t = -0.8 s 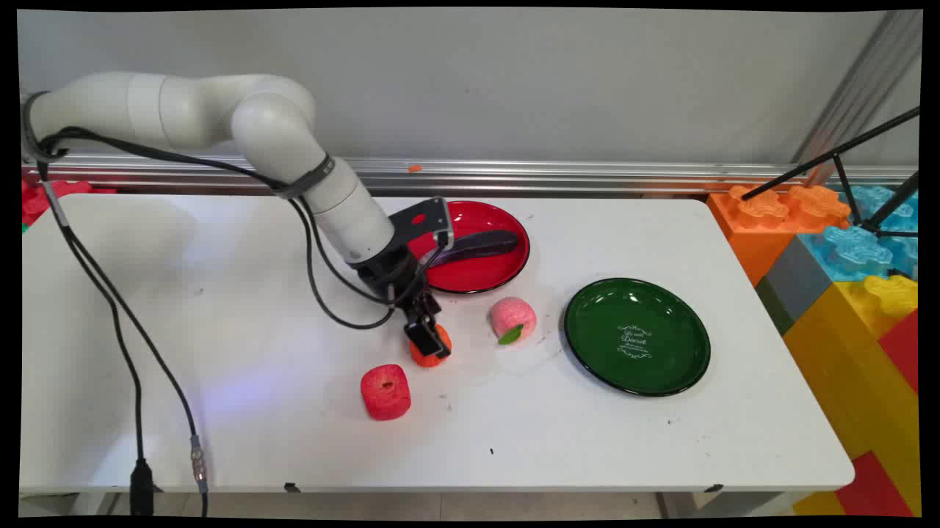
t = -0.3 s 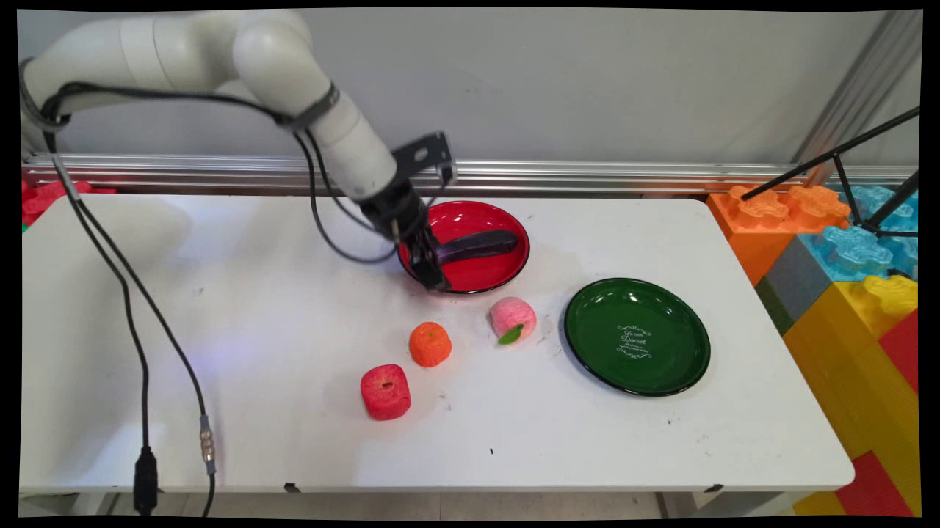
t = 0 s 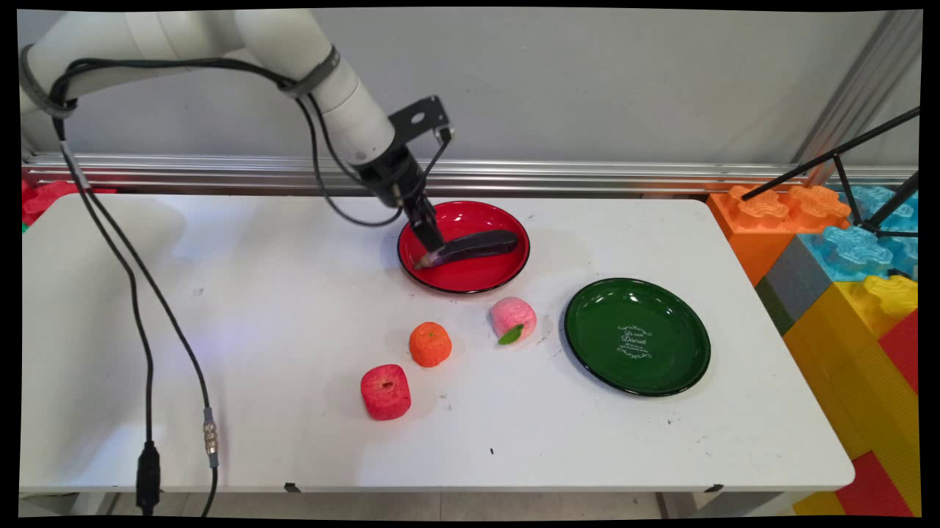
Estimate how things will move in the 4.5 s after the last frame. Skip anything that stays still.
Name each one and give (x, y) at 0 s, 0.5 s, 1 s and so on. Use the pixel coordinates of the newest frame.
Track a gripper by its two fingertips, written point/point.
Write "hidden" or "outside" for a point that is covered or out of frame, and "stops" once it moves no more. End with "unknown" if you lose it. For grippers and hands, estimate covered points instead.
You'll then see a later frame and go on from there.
purple eggplant: (472, 246) (472, 246) (472, 246) (472, 246) (474, 240) (483, 220) (502, 221) (524, 271) (527, 329) (520, 356)
robot gripper: (436, 251)/(435, 241) (464, 245)/(460, 234) (472, 251)/(466, 238) (473, 252)/(468, 240) (474, 245)/(470, 234) (484, 223)/(480, 212) (506, 222)/(501, 211) (531, 274)/(526, 262) (532, 335)/(528, 321) (523, 364)/(520, 349)

